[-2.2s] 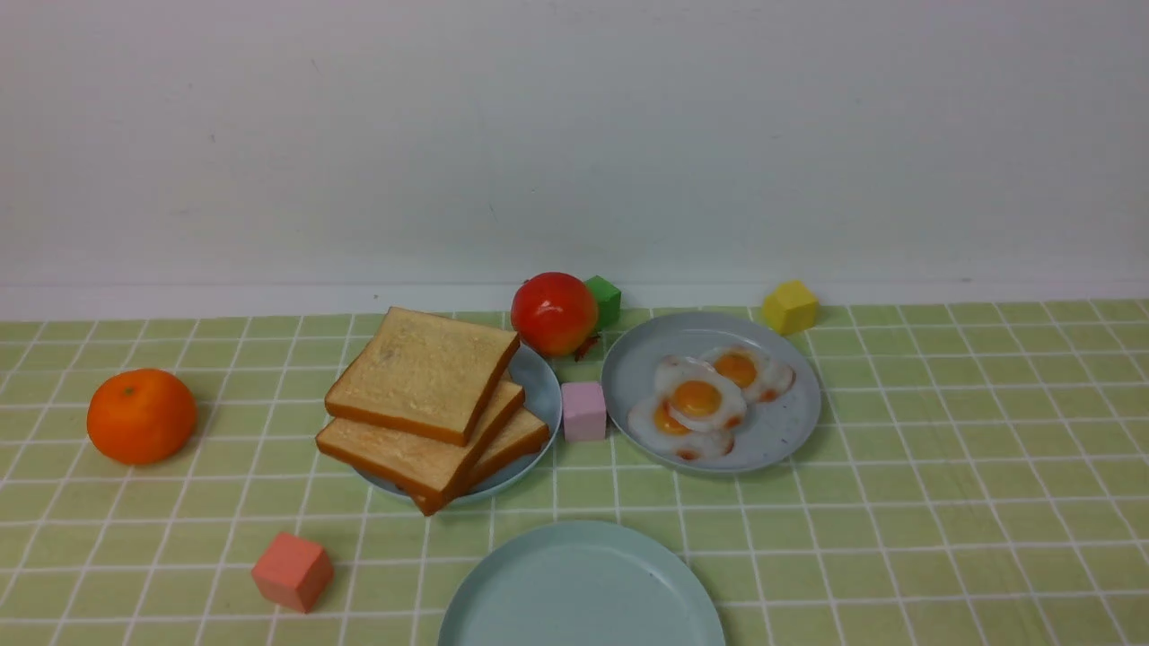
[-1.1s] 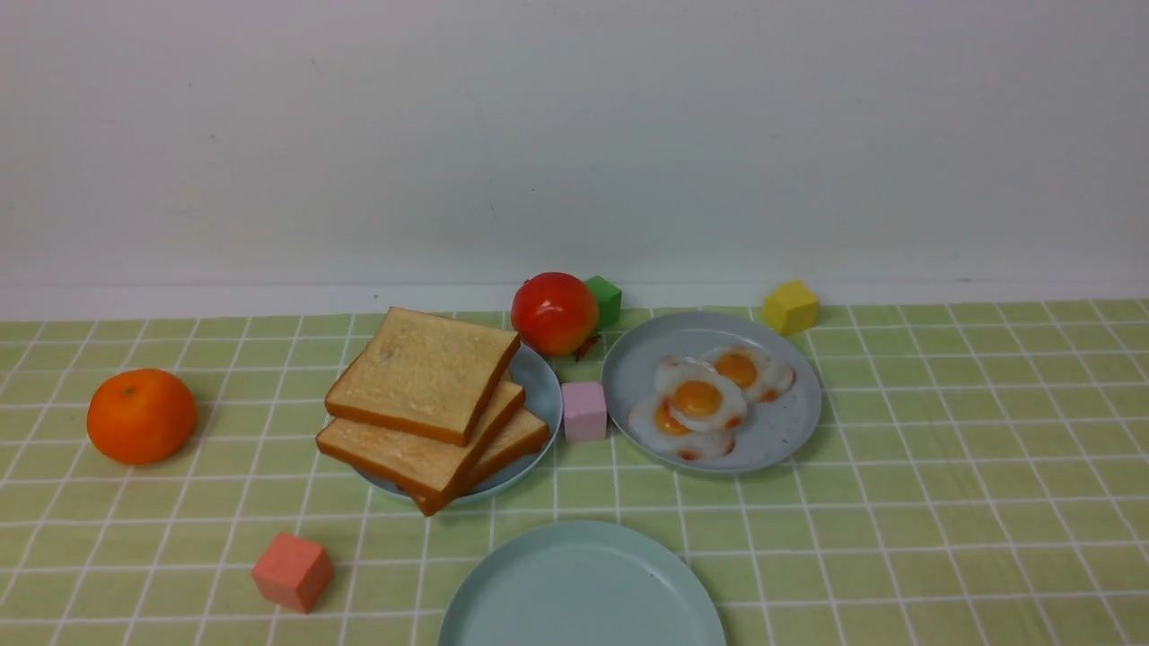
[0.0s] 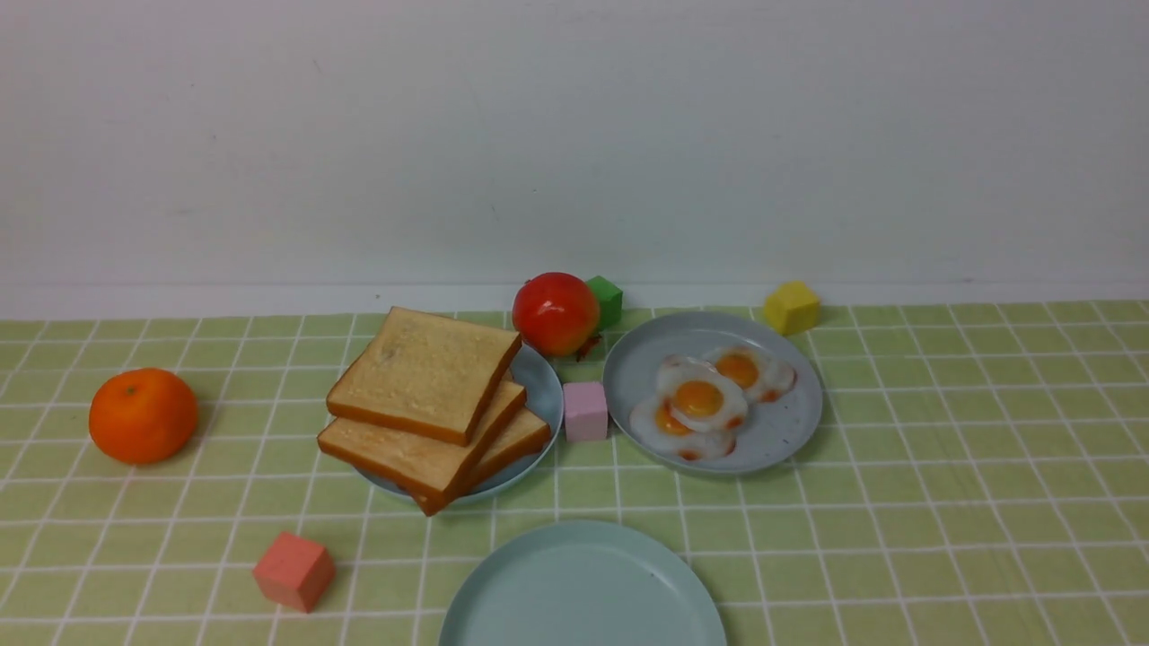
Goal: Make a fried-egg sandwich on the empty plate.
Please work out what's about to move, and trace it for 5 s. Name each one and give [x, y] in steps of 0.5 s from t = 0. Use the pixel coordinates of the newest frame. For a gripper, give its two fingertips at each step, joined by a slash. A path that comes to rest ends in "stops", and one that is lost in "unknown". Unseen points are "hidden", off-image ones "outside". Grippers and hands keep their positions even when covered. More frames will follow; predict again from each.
toast slice: [424, 373] [424, 373] [424, 373] [424, 374] [440, 345] [504, 410] [569, 586] [573, 601] stops
robot's left gripper: outside [21, 236]/[64, 208] [288, 326]/[318, 309] [335, 364]/[377, 352] [367, 364]/[371, 362] [483, 419]/[487, 417] [489, 640]/[503, 632] [456, 516]/[534, 494] [431, 379]/[466, 388] [444, 375]/[444, 375] [443, 375]/[443, 375]
robot's right gripper: outside outside [924, 472]/[963, 477] [903, 478]/[940, 482] [903, 484]/[939, 488] [900, 475]/[937, 483] [870, 351]/[913, 368] [746, 356]/[796, 395] [738, 387]/[776, 431] [731, 379]/[760, 419] [730, 407]/[746, 424]

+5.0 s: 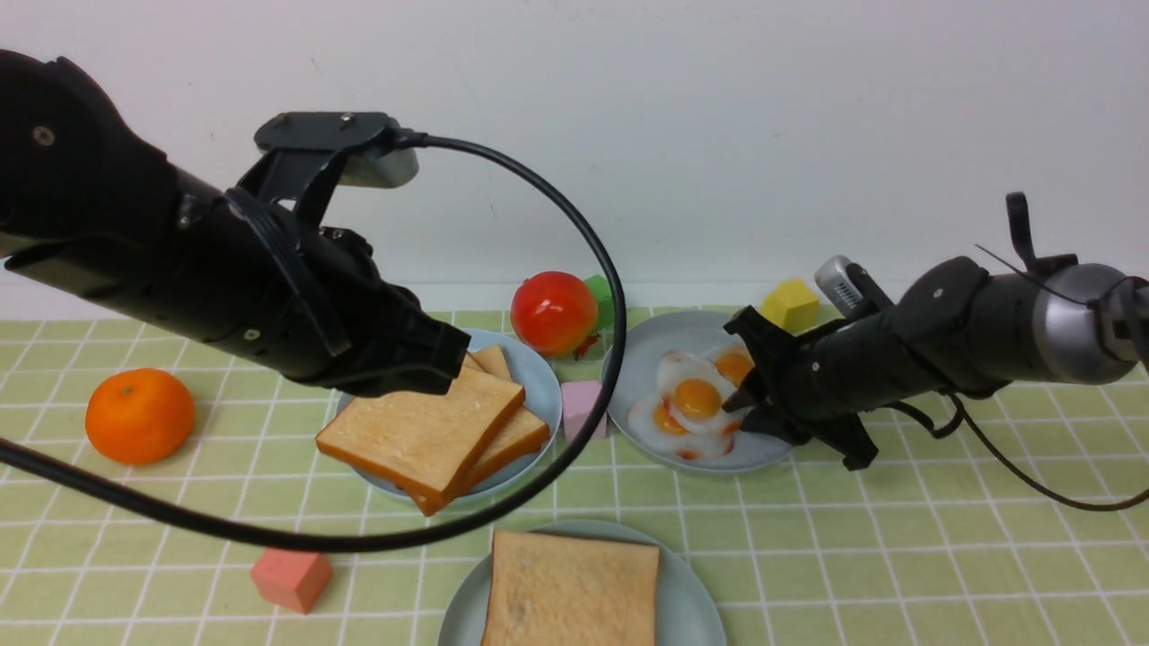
fried egg: [698, 397] [629, 483] [559, 570] [534, 606] [540, 609] [545, 611] hidden hidden hidden hidden hidden
toast slice: [422, 422] [422, 422] [422, 422] [422, 422] [422, 422] [422, 422] [457, 465] [502, 520] [546, 574] [555, 585] [555, 585]
robot's left gripper: [443, 375]/[443, 375] [429, 410]/[429, 410] [320, 401]/[322, 402] [301, 395]/[325, 396] [253, 379]/[311, 370] [327, 415]/[379, 408] [357, 406]/[360, 405] [465, 567]/[468, 565] [463, 643]/[489, 631] outside outside
robot's right gripper: [730, 407]/[746, 424] [730, 380]/[737, 386] [625, 458]/[633, 460] [584, 560]/[610, 561] [698, 486]/[762, 462] [742, 587]/[801, 536] [744, 594]/[804, 543] [741, 559]/[804, 512] [761, 535]/[785, 519] [790, 444]/[790, 444] [1001, 459]/[1002, 459]

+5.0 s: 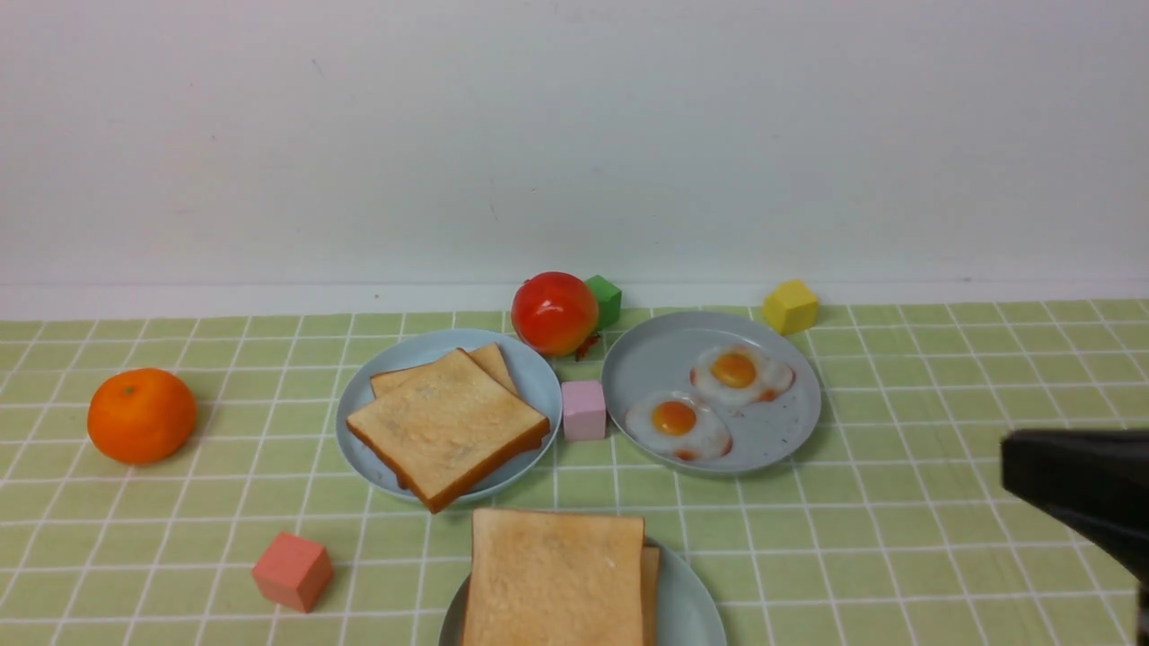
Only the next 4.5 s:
robot's right gripper: [1001, 459]/[1002, 459] [1140, 602]/[1142, 600] [1138, 615]/[1141, 612] [1137, 616]/[1142, 611] [1136, 617]/[1143, 611] [1116, 644]/[1123, 637] outside outside stops

